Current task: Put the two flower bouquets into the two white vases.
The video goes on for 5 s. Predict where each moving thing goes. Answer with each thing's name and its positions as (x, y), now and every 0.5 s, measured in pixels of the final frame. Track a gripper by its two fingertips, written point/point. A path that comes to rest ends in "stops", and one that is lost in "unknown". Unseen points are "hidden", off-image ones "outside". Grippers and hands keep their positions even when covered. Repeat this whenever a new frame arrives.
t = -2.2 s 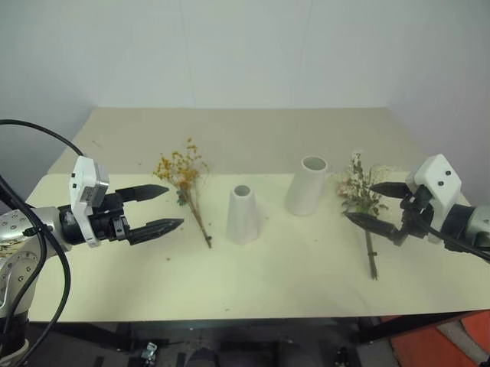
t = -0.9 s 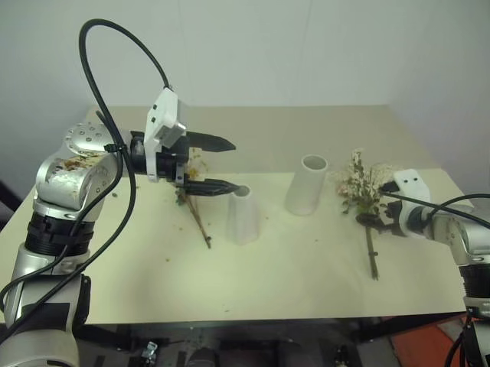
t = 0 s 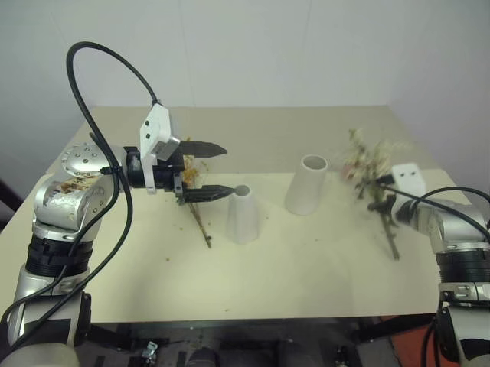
white and pink flower bouquet: (374, 183) (429, 42) (382, 44) (362, 60) (350, 79) (339, 109) (337, 125) (333, 129) (328, 133) (331, 134) (332, 135)
left gripper: (227, 151)/(235, 190) (222, 147)/(235, 182) (209, 152)/(227, 182) (206, 154)/(225, 183) (206, 155)/(224, 184) (203, 156)/(222, 185) (198, 160)/(217, 186) (184, 177)/(198, 193) (170, 195)/(178, 200) (183, 193)/(192, 199) (196, 188)/(204, 195)
right gripper: (377, 182)/(369, 189) (418, 60)/(411, 59) (360, 71)/(353, 69) (341, 97)/(329, 96) (332, 125)/(312, 122) (333, 143)/(302, 145) (339, 156)/(299, 161) (335, 163)/(309, 186) (331, 170)/(319, 211) (322, 180)/(312, 221) (323, 187)/(312, 226)

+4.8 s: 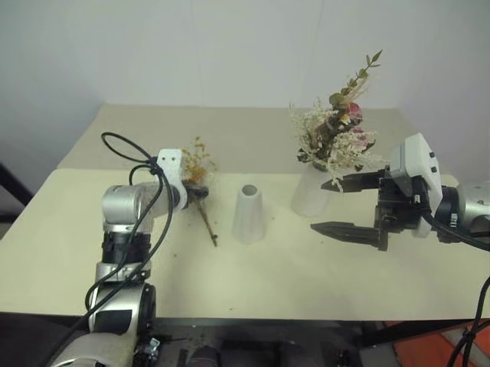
yellow flower bouquet: (193, 185) (201, 188) (204, 188) (204, 187) (189, 159) (140, 74) (168, 54) (207, 69) (226, 91) (233, 107) (239, 126)
left gripper: (193, 189)/(201, 196) (201, 187)/(209, 193) (202, 193)/(209, 199) (204, 194)/(207, 198) (193, 171)/(195, 174) (166, 89)/(169, 91) (196, 67)/(199, 69) (232, 89)/(234, 92) (247, 116)/(249, 119) (252, 133)/(254, 136) (255, 154)/(256, 158)
right gripper: (320, 187)/(310, 226) (327, 189)/(314, 226) (326, 193)/(312, 230) (327, 195)/(313, 231) (328, 197)/(313, 233) (329, 198)/(314, 233) (330, 208)/(312, 242) (334, 210)/(313, 242) (335, 208)/(313, 240) stops

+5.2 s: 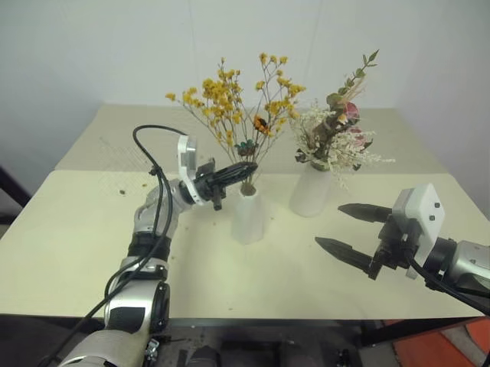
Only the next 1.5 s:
yellow flower bouquet: (241, 133) (232, 142) (237, 149) (246, 153)
left gripper: (256, 162)/(257, 166) (247, 160)/(248, 181) (229, 156)/(232, 184) (215, 154)/(222, 182)

